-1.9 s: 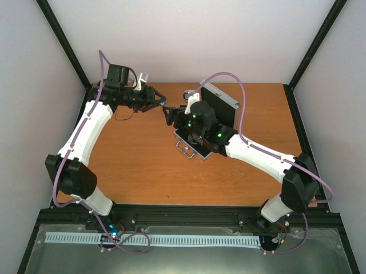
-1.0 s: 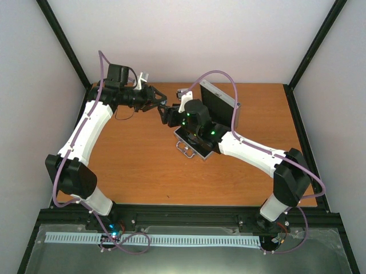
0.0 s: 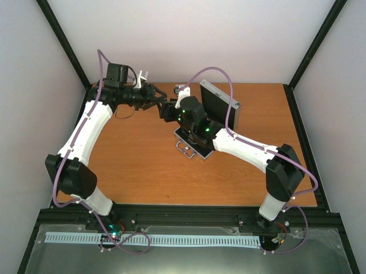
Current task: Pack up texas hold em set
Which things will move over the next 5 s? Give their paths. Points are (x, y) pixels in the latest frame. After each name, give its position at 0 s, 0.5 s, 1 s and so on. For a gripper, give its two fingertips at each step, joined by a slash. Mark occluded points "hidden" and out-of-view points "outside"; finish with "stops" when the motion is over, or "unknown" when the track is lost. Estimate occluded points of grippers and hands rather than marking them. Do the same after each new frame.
teal poker chip stack: (164, 100) (165, 99) (167, 98) (172, 95) (175, 94) hidden hidden hidden hidden hidden hidden
robot's left gripper: (162, 101)/(167, 97) (162, 100)/(167, 96) (164, 99)/(169, 95) (166, 101)/(171, 96) (164, 103)/(174, 95) (148, 102)/(158, 91) (145, 109)/(156, 100) (146, 112)/(157, 103) (147, 114)/(158, 104) stops
robot's right gripper: (157, 101)/(170, 100) (158, 99)/(169, 99) (164, 97)/(165, 97) (168, 98)/(169, 98) (173, 96)/(174, 96) (182, 110)/(182, 110) (184, 112)/(185, 112) (194, 117)/(194, 117) (194, 124)/(195, 124) (197, 121)/(197, 121) (199, 121)/(199, 121)

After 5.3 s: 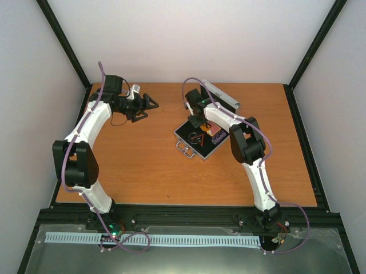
robot's left gripper: (148, 115)/(159, 106) (148, 115)/(159, 106) (148, 116)/(159, 107) (148, 117)/(158, 108) (148, 117)/(158, 108) (148, 120)/(159, 110) (147, 122)/(160, 112) (155, 138)/(168, 127) stops
robot's right gripper: (199, 121)/(199, 121) (199, 122)/(201, 120) (198, 121)/(201, 119) (199, 118)/(203, 115) (201, 114)/(205, 111) (195, 111)/(203, 106) (194, 96)/(216, 85) (212, 96)/(232, 89) (220, 95)/(236, 92) (214, 101)/(226, 99) (210, 108)/(221, 106)

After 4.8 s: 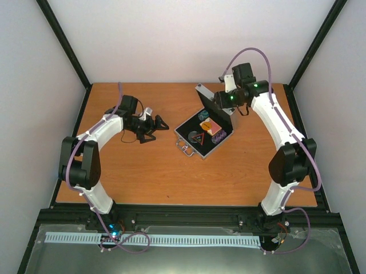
silver aluminum poker case: (206, 123) (204, 131) stops
robot's left gripper: (156, 139)/(169, 129) (156, 139)/(169, 129) (156, 146)/(169, 136) (168, 150)/(179, 146) (177, 147)/(185, 145) (178, 151)/(184, 145) (180, 154)/(186, 147) (181, 152)/(185, 147) (181, 156)/(184, 151) (184, 150)/(186, 146) (184, 150)/(186, 148)
robot's right gripper: (213, 103)/(224, 102) (205, 113)/(216, 111) (198, 127)/(209, 124) (195, 131)/(209, 129) (195, 130)/(210, 128) (196, 128)/(209, 127) (193, 127)/(206, 126) stops

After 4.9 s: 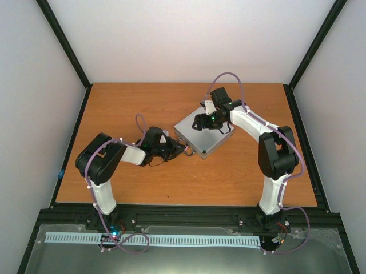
robot's left gripper: (184, 150)/(186, 148) (183, 153)/(185, 149) (184, 152)/(186, 149) (184, 152)/(185, 150) (184, 150)/(184, 150) (186, 146)/(186, 146) (190, 137)/(190, 137) (187, 137)/(189, 135) (183, 152)/(183, 152) stops

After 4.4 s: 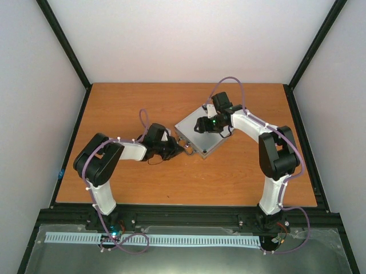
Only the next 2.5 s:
robot's left gripper: (184, 150)/(184, 150) (184, 150)/(184, 150) (186, 148)/(186, 148) (187, 146)/(187, 146) (187, 145)/(188, 145) (174, 143)/(190, 135)

